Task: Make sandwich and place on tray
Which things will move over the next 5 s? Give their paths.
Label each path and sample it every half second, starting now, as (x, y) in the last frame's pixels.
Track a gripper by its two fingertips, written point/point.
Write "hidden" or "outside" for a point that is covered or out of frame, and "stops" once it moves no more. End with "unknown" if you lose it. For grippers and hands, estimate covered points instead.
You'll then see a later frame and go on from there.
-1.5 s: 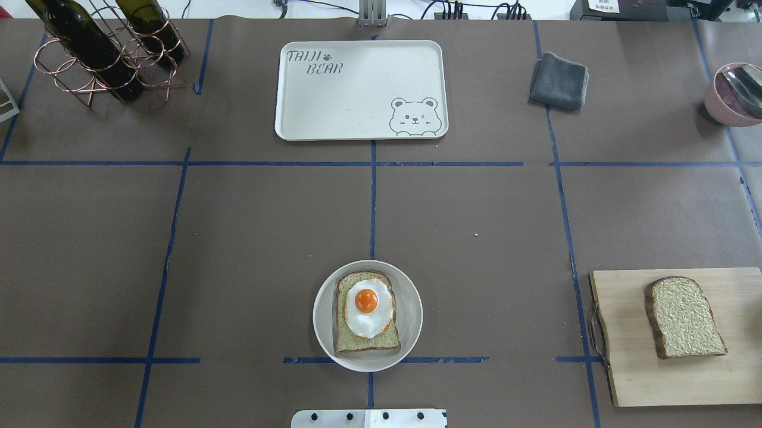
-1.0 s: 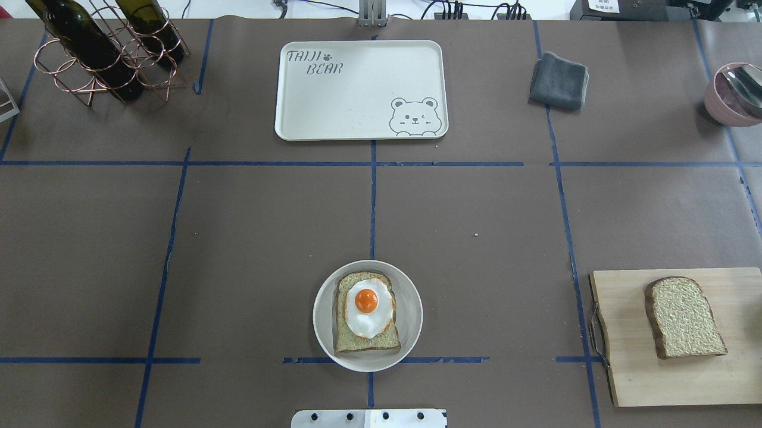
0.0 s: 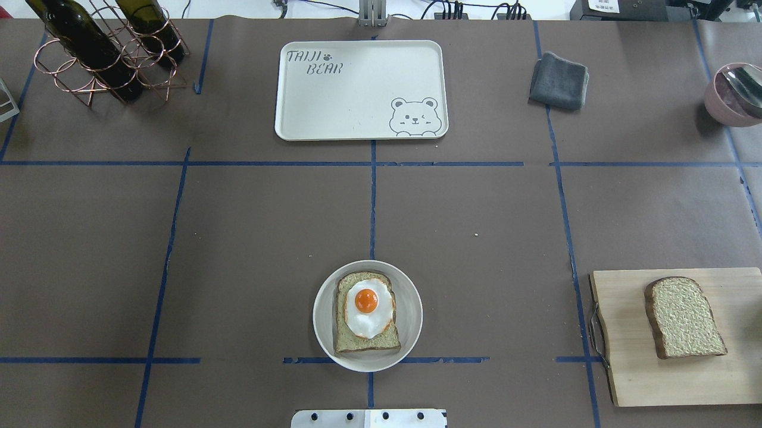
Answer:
plain bread slice: (685, 317) (685, 317) (685, 317) (685, 317) (685, 317) (685, 317) (681, 318) (673, 320) (643, 296) (553, 251) (427, 249)
robot's right gripper: outside outside (731, 278)/outside (707, 290)/(733, 289) (692, 302)/(713, 299) (690, 308)/(709, 305) (697, 309)/(698, 309) (694, 308)/(695, 308) (671, 284)/(671, 284) (579, 236)/(580, 236) (454, 238)/(455, 238)

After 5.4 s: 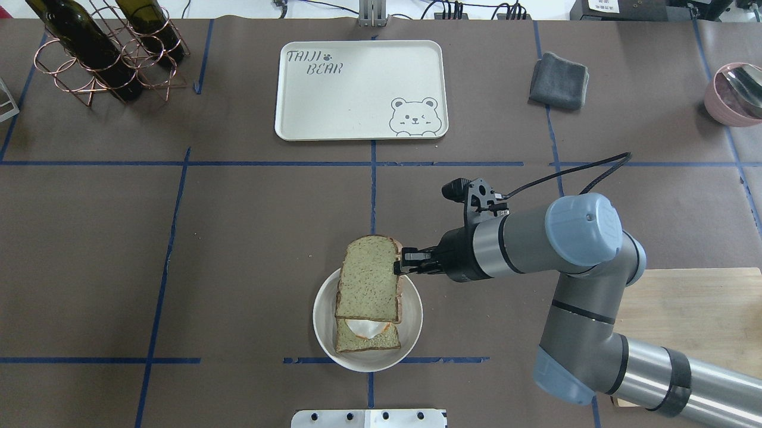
plain bread slice: (369, 279) (361, 304) (364, 307) stops
robot's left gripper: outside outside outside outside outside outside outside (18, 131)/(47, 153) (173, 225)/(211, 231) (270, 295)/(309, 293) (306, 309)/(331, 307)
robot's right gripper: (396, 270)/(396, 270) (384, 296)/(384, 296) (389, 296)/(391, 296) (394, 275)/(418, 276) (442, 219)/(483, 223) (560, 193)/(602, 187) (719, 172)/(756, 157) outside outside stops

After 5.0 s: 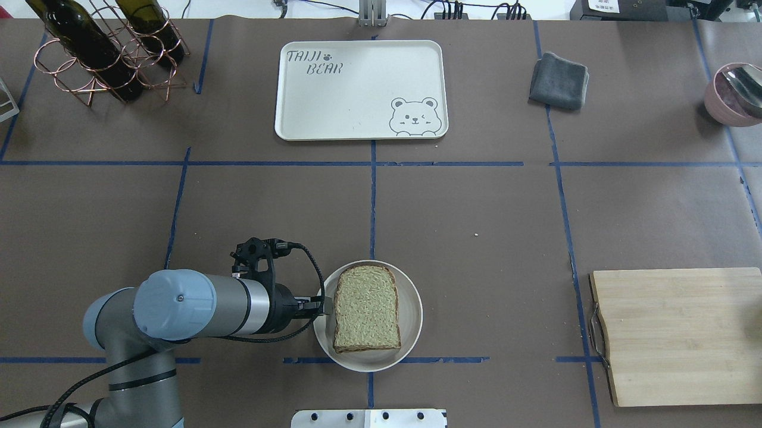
plain bread slice: (367, 308) (367, 308) (367, 308) (370, 304) (367, 263) (355, 190) (355, 115) (360, 82) stops
round white plate: (368, 315) (368, 315) (369, 315) (372, 311) (368, 271) (355, 198) (353, 123) (357, 87) stops
egg-topped bread slice: (367, 313) (367, 313) (367, 313) (370, 309) (367, 269) (355, 196) (354, 121) (359, 88) stops
robot's left gripper: (306, 309)/(330, 307) (309, 313)/(329, 312) (318, 314)/(323, 314) (321, 314)/(323, 313) (318, 273)/(319, 273) (304, 193)/(305, 192) (305, 119)/(307, 118) (313, 82)/(314, 82) (311, 78)/(313, 77) (306, 79)/(318, 78) (287, 68)/(325, 67)

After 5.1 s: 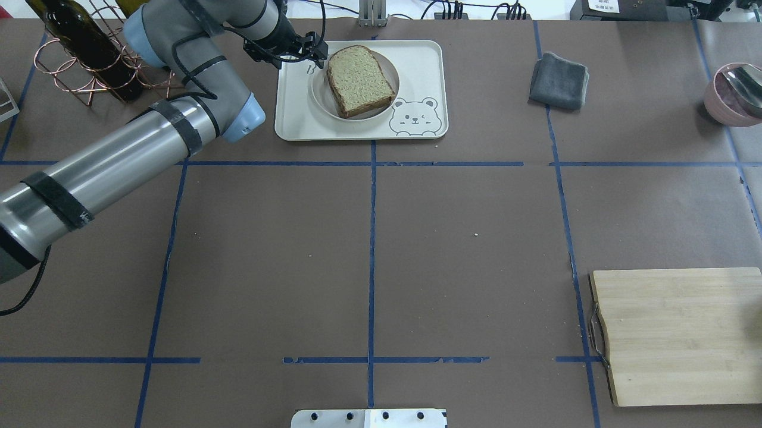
robot's left gripper: (280, 65)/(318, 65) (183, 59)/(223, 66) (55, 94)/(94, 114) outside outside outside outside outside outside outside outside

